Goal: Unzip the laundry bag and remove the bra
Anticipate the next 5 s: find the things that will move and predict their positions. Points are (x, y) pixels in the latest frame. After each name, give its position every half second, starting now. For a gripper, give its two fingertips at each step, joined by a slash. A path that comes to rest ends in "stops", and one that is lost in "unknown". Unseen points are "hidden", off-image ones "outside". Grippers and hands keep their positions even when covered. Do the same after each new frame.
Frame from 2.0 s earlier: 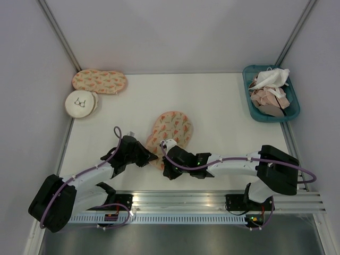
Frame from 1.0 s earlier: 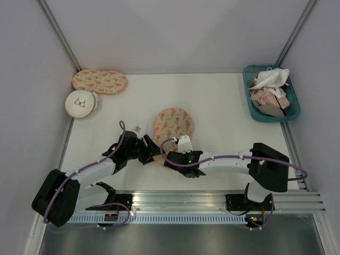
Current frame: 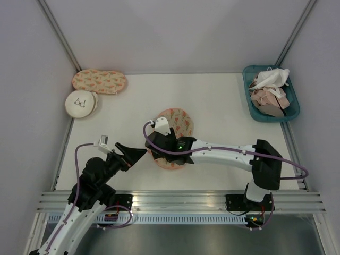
peach patterned laundry bag: (172, 139) (172, 139) (173, 139) (175, 139) (183, 139) (194, 142) (195, 142) (195, 142) (195, 142) (194, 141) (191, 141)
robot's left gripper: (140, 155)/(146, 149) (134, 155)/(139, 150) (125, 155)/(130, 149) (125, 155)/(130, 149) (127, 156)/(133, 150) stops
robot's right gripper: (156, 149)/(169, 144) (142, 146)/(152, 142) (154, 147)/(154, 147) (168, 142)/(168, 142) (219, 135)/(219, 135) (200, 131)/(215, 134) (188, 134)/(196, 139) (182, 133)/(186, 136) (185, 130)/(193, 132) (185, 134)/(193, 136) (179, 133)/(185, 135)

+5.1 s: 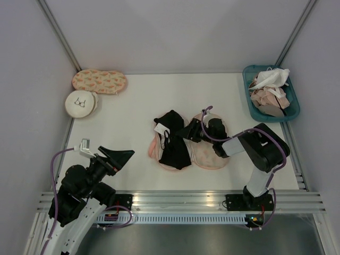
black bra: (173, 140) (173, 140) (172, 140) (184, 126) (225, 85) (263, 69) (261, 89) (263, 88) (266, 84) (270, 83) (270, 83)
robot's left gripper: (127, 156)/(133, 150) (127, 156)/(133, 150) (127, 156)/(133, 151) (127, 157)/(133, 151) (126, 157)/(133, 151) (125, 156)/(132, 150) (126, 156)/(132, 150) (127, 157)/(134, 151) (132, 158)/(138, 154) (141, 159)/(146, 157) (141, 158)/(146, 156)
robot's right gripper: (177, 133)/(183, 135) (174, 135)/(181, 136) (173, 137)/(173, 137) (179, 115)/(179, 115) (237, 60)/(237, 60) (274, 52)/(274, 52) (274, 85)/(274, 85) (277, 79)/(284, 88) (243, 94)/(252, 101) (223, 150)/(230, 154) (224, 163)/(226, 164)

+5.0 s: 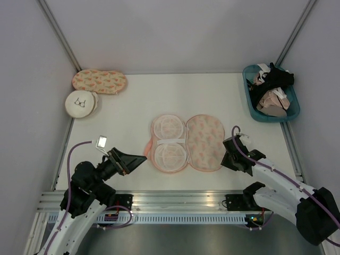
peach patterned laundry bag: (188, 143) (184, 142) (179, 141) (186, 142) (186, 142) (185, 141) (183, 140) (176, 138) (165, 141) (163, 147) (163, 147)
robot's left gripper: (141, 158)/(146, 156) (139, 158)/(144, 156) (123, 154)/(129, 153) (94, 161)/(101, 155) (95, 163)/(103, 157) (100, 162)/(108, 157) (102, 162)/(110, 157) (103, 161)/(112, 156) (101, 162)/(109, 156) (105, 161)/(113, 156) (122, 159)/(131, 159)
robot's right gripper: (223, 163)/(227, 165) (224, 162)/(224, 162) (209, 134)/(209, 134) (168, 153)/(168, 153) (207, 140)/(221, 142) (219, 150)/(228, 154) (222, 149)/(222, 149) (201, 123)/(201, 123) (154, 166)/(156, 164) (154, 152)/(169, 139) (192, 146)/(209, 140)

